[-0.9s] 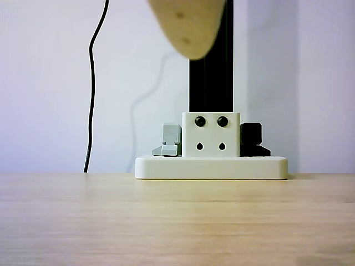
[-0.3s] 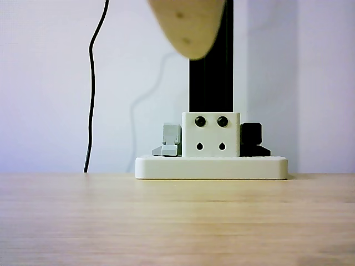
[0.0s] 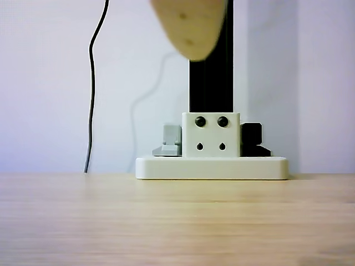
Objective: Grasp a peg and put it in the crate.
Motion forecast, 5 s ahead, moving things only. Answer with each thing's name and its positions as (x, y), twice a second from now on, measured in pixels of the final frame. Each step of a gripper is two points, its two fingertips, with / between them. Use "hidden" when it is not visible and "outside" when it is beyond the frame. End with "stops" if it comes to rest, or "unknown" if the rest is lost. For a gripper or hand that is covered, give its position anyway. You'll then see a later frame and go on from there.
blue clothes peg: hidden hidden hidden (70, 202) (234, 203) (255, 201) (205, 199) (190, 199) (204, 199) (205, 131) hidden
white robot gripper: (195, 57)/(197, 60) (206, 135)/(226, 139) (208, 139)/(233, 142) (206, 167)/(232, 172) (206, 130)/(227, 139) (200, 126)/(216, 134) (165, 158)/(217, 167) (150, 195)/(217, 207) (192, 201)/(218, 209) (192, 142)/(219, 145) outside

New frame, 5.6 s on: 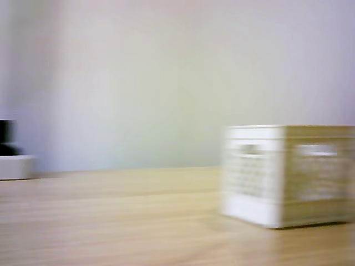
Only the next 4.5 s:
blue clothes peg: hidden hidden (203, 79) (195, 115) (187, 151) hidden hidden hidden hidden hidden
white robot gripper: outside outside (190, 72)/(221, 85) (177, 69)/(220, 85) (165, 66)/(220, 86) outside outside outside outside (194, 52)/(196, 55)

